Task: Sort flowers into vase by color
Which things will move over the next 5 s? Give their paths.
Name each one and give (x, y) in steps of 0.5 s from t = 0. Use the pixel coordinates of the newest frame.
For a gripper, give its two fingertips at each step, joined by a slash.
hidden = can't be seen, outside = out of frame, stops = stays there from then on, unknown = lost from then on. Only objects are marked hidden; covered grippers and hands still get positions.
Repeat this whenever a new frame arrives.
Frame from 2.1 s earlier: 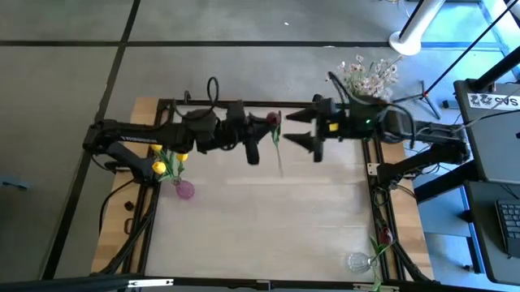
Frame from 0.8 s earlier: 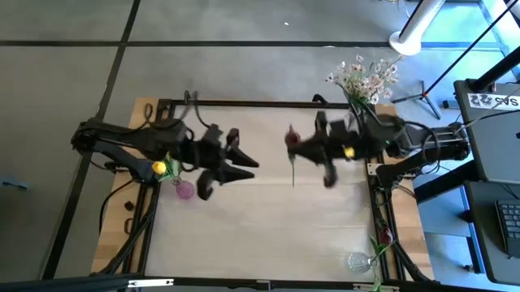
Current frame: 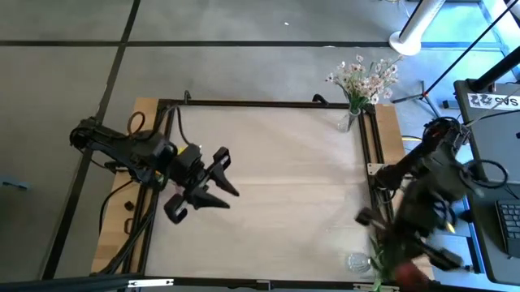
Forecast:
dark red tulip: (398, 269) (414, 286) (415, 277) (405, 262) (396, 259) (392, 245) (370, 209) (311, 184) (279, 186) (273, 184) (272, 185)
robot's left gripper: (237, 195)/(229, 206) (226, 223)/(216, 234) (220, 232)/(210, 243) (220, 231)/(209, 242) (230, 215)/(221, 226) (228, 206)/(218, 217) (209, 153)/(204, 163) (190, 122)/(188, 132) (173, 125)/(169, 136) stops
robot's right gripper: (387, 277)/(386, 277) outside (410, 279)/(410, 278) (399, 264)/(399, 264) (390, 267)/(386, 264) (407, 263)/(391, 252) (391, 210)/(376, 192) (331, 194)/(321, 177) (298, 187)/(295, 173) (280, 184)/(275, 174) (271, 191)/(265, 182)

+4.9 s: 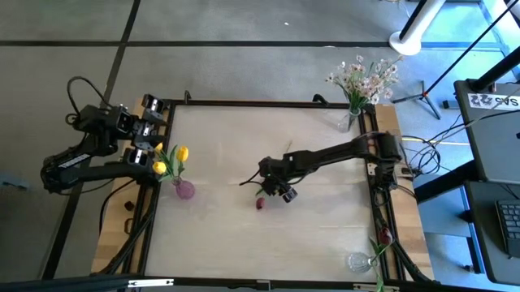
dark red tulip: (268, 183) (290, 192) (311, 201) (379, 245) (389, 259) (392, 258) (392, 261) (390, 261) (390, 257) (392, 254) (394, 252)
round clear glass vase: (361, 262) (360, 262) (359, 263) (359, 263) (359, 263) (359, 263) (363, 269) (367, 273) (370, 272) (372, 268) (373, 265)
robot's left gripper: (170, 125)/(167, 136) (169, 125)/(165, 136) (161, 129)/(157, 141) (154, 132)/(150, 144) (150, 129)/(144, 141) (151, 120)/(146, 131) (153, 110)/(148, 121) (153, 108)/(148, 118) (153, 108)/(148, 118) (156, 110)/(151, 119) (166, 113)/(160, 122)
robot's right gripper: (271, 190)/(265, 181) (269, 192)/(266, 188) (267, 198)/(267, 198) (373, 258)/(373, 258) (391, 273)/(391, 273) (395, 265)/(395, 265) (392, 268)/(392, 268) (391, 269)/(391, 269) (392, 270)/(384, 267) (402, 261)/(389, 256) (405, 250)/(391, 243)

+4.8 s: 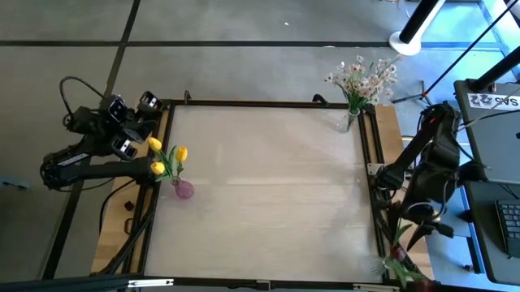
purple vase with yellow tulips: (173, 170) (173, 170) (173, 170) (173, 170) (173, 170) (173, 170) (173, 170) (173, 170) (174, 171) (178, 180) (178, 186)
robot's left gripper: (163, 112)/(157, 121) (167, 113)/(162, 122) (166, 113)/(162, 122) (167, 113)/(162, 122) (162, 112)/(157, 122) (159, 113)/(154, 123) (168, 111)/(166, 119) (160, 85)/(165, 87) (156, 99)/(162, 98) (160, 111)/(166, 109) (168, 112)/(175, 112)
robot's right gripper: (406, 251)/(392, 245) (406, 251)/(392, 244) (400, 255)/(388, 248) (401, 269)/(399, 268) (415, 276)/(404, 273) (406, 263)/(400, 260) (318, 201)/(318, 201) (296, 161)/(296, 161) (296, 159)/(296, 159) (295, 157)/(295, 157) (307, 155)/(307, 155)

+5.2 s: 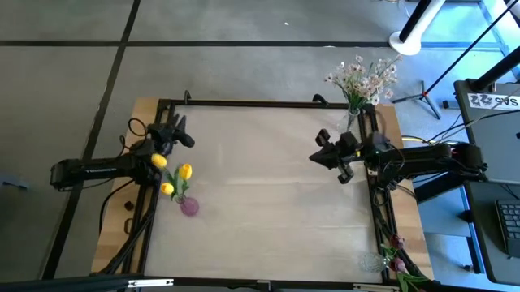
robot's left gripper: (179, 114)/(185, 115) (199, 126)/(203, 130) (206, 137)/(208, 142) (206, 153)/(206, 160) stops
robot's right gripper: (310, 156)/(310, 156) (304, 155)/(304, 155) (314, 151)/(314, 151) (322, 156)/(322, 156) (327, 148)/(327, 148) stops

